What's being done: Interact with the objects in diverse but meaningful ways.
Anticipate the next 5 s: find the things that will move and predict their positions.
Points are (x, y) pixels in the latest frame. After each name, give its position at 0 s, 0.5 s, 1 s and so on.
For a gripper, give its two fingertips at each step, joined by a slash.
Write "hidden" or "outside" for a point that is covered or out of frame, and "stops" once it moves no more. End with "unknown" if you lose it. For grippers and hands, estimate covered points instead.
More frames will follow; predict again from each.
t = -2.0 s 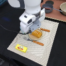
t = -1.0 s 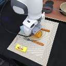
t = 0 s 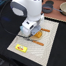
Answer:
golden toy bread loaf: (37, 34) (37, 34) (37, 33) (37, 32) (39, 27) (42, 19) (40, 15) (38, 11) (36, 11) (33, 14) (31, 16)
gripper: (32, 34)/(38, 29) (32, 34)/(38, 29) (33, 33)/(36, 30) (33, 33)/(36, 30) (35, 27)/(38, 24) (38, 18)/(41, 15) (38, 14)/(40, 11) (35, 10)/(38, 7) (33, 10)/(35, 7) (31, 13)/(33, 10) (29, 15)/(31, 13)

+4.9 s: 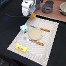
golden toy bread loaf: (31, 15) (30, 18) (29, 20) (29, 21) stops
gripper: (29, 15)/(31, 12) (28, 17)/(30, 14) (27, 20)/(29, 17) (26, 22)/(30, 18) (27, 18)/(31, 13) (28, 13)/(32, 8) (24, 17)/(30, 12) (19, 22)/(26, 18) (18, 28)/(26, 23) (19, 30)/(27, 25) (19, 30)/(27, 25)

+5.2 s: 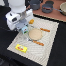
light blue milk carton: (24, 29) (24, 29) (24, 29) (23, 28) (23, 24) (22, 20) (20, 19) (19, 22) (18, 26) (18, 26) (18, 26)
gripper: (19, 30)/(27, 25) (19, 30)/(27, 25) (19, 30)/(27, 26) (21, 29)/(25, 27) (21, 24)/(26, 22) (19, 17)/(24, 14) (17, 18)/(22, 15) (16, 22)/(21, 20) (15, 26)/(20, 23) (13, 27)/(21, 23) (16, 22)/(24, 18)

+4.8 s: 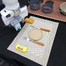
golden toy bread loaf: (29, 21) (29, 21) (29, 21) (29, 21) (29, 21) (29, 21) (28, 22) (28, 22) (31, 19) (34, 14) (38, 14)
gripper: (15, 25)/(22, 21) (20, 18)/(27, 14) (26, 16)/(32, 11) (29, 17)/(34, 12) (28, 20)/(32, 15) (27, 23)/(30, 18) (27, 23)/(31, 18) (27, 23)/(30, 20) (30, 20)/(32, 17) (33, 15)/(35, 12) (38, 15)/(39, 12)

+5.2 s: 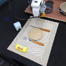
golden toy bread loaf: (40, 14) (43, 17) (43, 22) (42, 23) stops
gripper: (39, 16)/(41, 12) (43, 18)/(45, 14) (43, 23)/(45, 19) (41, 25)/(44, 21) (44, 20)/(48, 14) (44, 17)/(47, 11) (39, 24)/(43, 17) (32, 31)/(38, 24) (26, 36)/(33, 29) (31, 31)/(37, 24) (34, 28)/(39, 21)

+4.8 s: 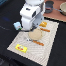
gripper: (32, 29)/(38, 22) (35, 26)/(40, 19) (35, 26)/(40, 19) (31, 29)/(37, 22) (30, 31)/(36, 24) (27, 34)/(33, 27) (22, 39)/(29, 32) (16, 46)/(24, 38) (17, 48)/(22, 39) (18, 49)/(23, 40) (19, 52)/(23, 42)

